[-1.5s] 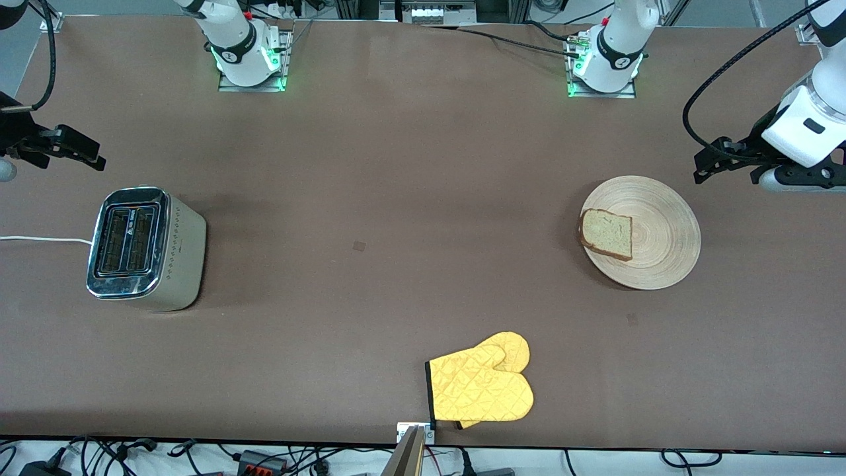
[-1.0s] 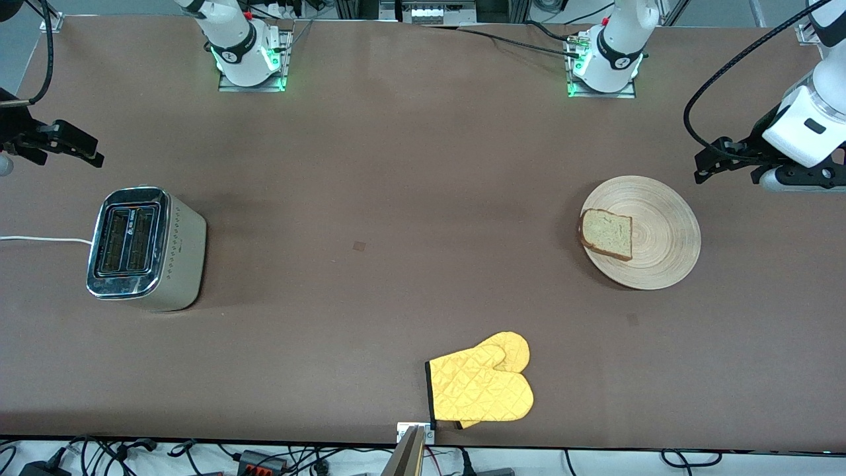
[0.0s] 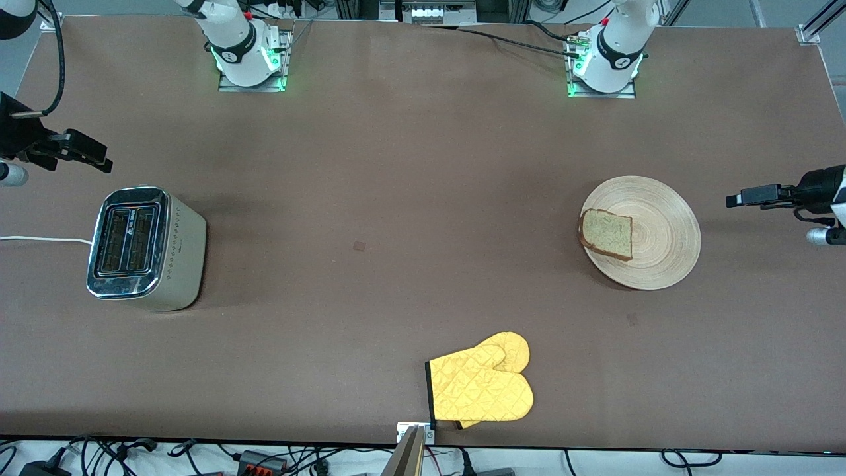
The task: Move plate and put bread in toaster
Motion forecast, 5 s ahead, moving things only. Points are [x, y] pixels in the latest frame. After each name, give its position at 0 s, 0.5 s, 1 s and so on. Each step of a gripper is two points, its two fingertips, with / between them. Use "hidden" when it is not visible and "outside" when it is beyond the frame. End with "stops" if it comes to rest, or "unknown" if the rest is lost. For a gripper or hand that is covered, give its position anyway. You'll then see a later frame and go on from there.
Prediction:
round wooden plate: [641, 233] [641, 233] [641, 233] [641, 233] [641, 233] [640, 232] [634, 234] [608, 238] [563, 238] [518, 238] [466, 243]
slice of bread: [607, 234] [607, 234] [607, 234] [607, 234] [607, 234] [606, 234] [599, 238] [572, 241] [528, 239] [482, 239] [430, 245]
robot's left gripper: [727, 203]/[759, 205] [715, 212]/[732, 219] [707, 220]/[718, 230] [698, 224]/[707, 232] [693, 225]/[700, 231] [686, 226]/[689, 230] [685, 225]/[686, 226] [665, 230]/[665, 231] [620, 233]/[620, 234] [572, 234]/[572, 235] [525, 242]/[525, 243]
robot's right gripper: [57, 166]/[108, 168] [60, 171]/[110, 173] [66, 181]/[115, 183] [67, 182]/[116, 184] [62, 181]/[111, 183] [60, 178]/[110, 180] [63, 177]/[112, 179] [65, 177]/[114, 179] [65, 177]/[114, 179] [75, 183]/[122, 185] [101, 193]/[147, 193]

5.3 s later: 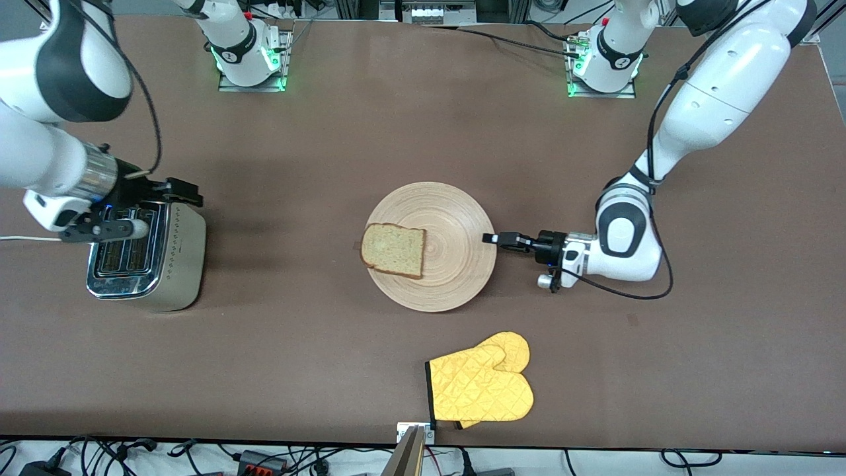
round wooden plate: [430, 246] [409, 244] [395, 242] stops
slice of bread: [394, 250] [374, 249] [362, 247] [363, 242] [364, 242] [364, 242] [364, 242] [364, 242] [354, 243] [323, 247] [282, 248]
robot's left gripper: [483, 238]/[484, 238] [454, 235]/[455, 236] [442, 229]/[444, 229] [446, 232]/[452, 234] [493, 238]/[497, 240] [556, 232]/[561, 237] [664, 214]/[675, 222] [694, 197]/[723, 212] [685, 191]/[731, 213] [695, 186]/[748, 194] [690, 171]/[740, 175]
robot's right gripper: [159, 206]/[199, 202] [202, 223]/[241, 217] [216, 228]/[254, 222] [244, 232]/[280, 226] [279, 227]/[311, 221] [314, 233]/[339, 232] [321, 237]/[339, 236] [322, 239]/[338, 238] [330, 240]/[333, 240] [327, 245]/[328, 245] [236, 233]/[237, 233]

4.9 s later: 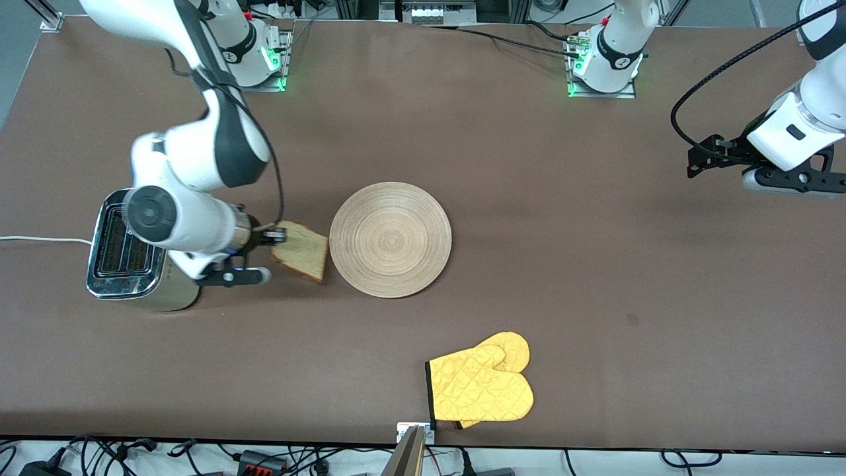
slice of bread: [300, 250] [234, 242] [169, 235] [119, 230] [122, 234] [126, 237] [129, 240] stops
robot's right gripper: [270, 240]/[271, 240] [149, 205]/[150, 205] [73, 204]/[75, 204] [77, 217]/[79, 217] [81, 220]/[82, 220] [91, 220]/[93, 220] [100, 228]/[104, 228] [80, 233]/[125, 231] [91, 229]/[148, 227] [103, 229]/[157, 227] [61, 233]/[111, 235]

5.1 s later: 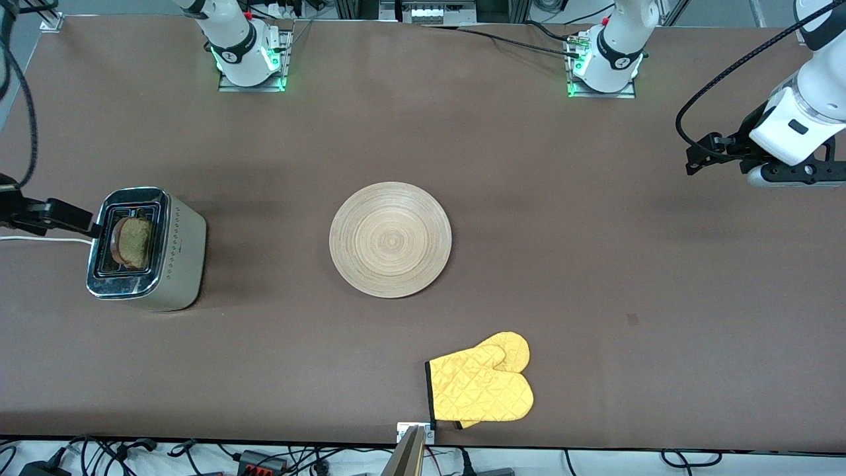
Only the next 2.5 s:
robot's right gripper: [47, 229]/[96, 232] [30, 227]/[80, 231] [40, 219]/[90, 221] [49, 189]/[99, 191] [49, 187]/[100, 189] [46, 172]/[98, 175]

